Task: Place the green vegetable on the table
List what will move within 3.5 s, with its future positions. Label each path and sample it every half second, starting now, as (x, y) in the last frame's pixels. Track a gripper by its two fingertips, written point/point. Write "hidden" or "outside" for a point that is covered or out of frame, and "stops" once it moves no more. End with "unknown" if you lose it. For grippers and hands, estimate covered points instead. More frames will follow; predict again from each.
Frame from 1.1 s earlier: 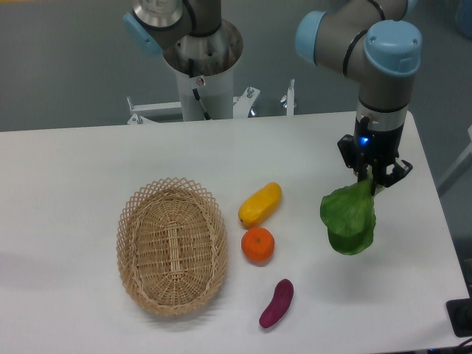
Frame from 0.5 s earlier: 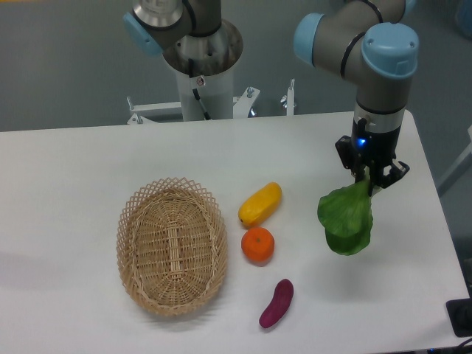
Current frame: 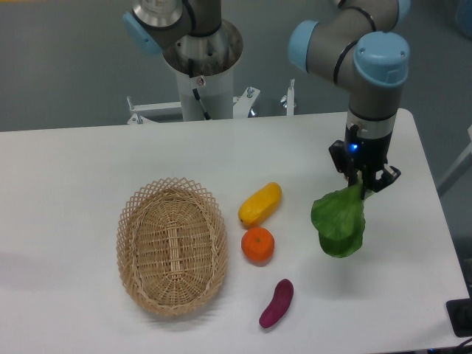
green bok choy: (341, 218) (340, 241) (339, 263) (333, 267) stops
gripper: (365, 196)/(351, 188) (362, 218)/(348, 211) (362, 244)/(349, 237) (359, 247)/(332, 231) (389, 250)/(350, 232) (469, 229)/(416, 212) outside/(462, 129) outside/(456, 129)

